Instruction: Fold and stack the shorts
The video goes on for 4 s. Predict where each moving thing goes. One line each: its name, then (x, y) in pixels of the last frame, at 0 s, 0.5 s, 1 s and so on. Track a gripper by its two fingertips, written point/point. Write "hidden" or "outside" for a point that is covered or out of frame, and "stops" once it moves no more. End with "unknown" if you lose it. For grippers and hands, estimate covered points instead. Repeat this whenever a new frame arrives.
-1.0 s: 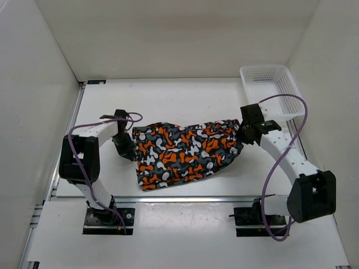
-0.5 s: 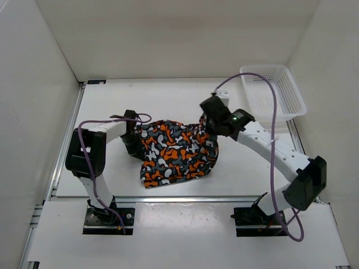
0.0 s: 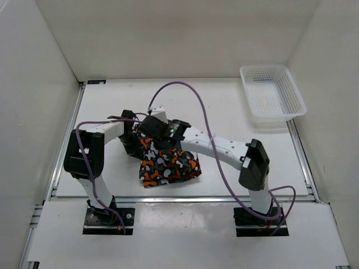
orange camouflage shorts: (167, 157) (164, 155) (163, 154) (162, 154) (162, 154) (162, 154) (172, 145) (180, 140) (180, 140)
robot's left gripper: (142, 159)/(142, 159) (133, 146)/(135, 145) (124, 135)/(124, 135) (144, 152)/(144, 152) (141, 134)/(141, 134) (139, 155)/(139, 155) (152, 147)/(152, 147) (149, 130)/(157, 128) (116, 122)/(134, 115)
robot's right gripper: (162, 142)/(163, 142) (149, 143)/(152, 142) (168, 145)/(169, 145) (180, 158)/(180, 158) (181, 146)/(184, 146) (185, 169)/(188, 168) (190, 164)/(192, 165) (198, 140)/(217, 142) (235, 130)/(257, 135)

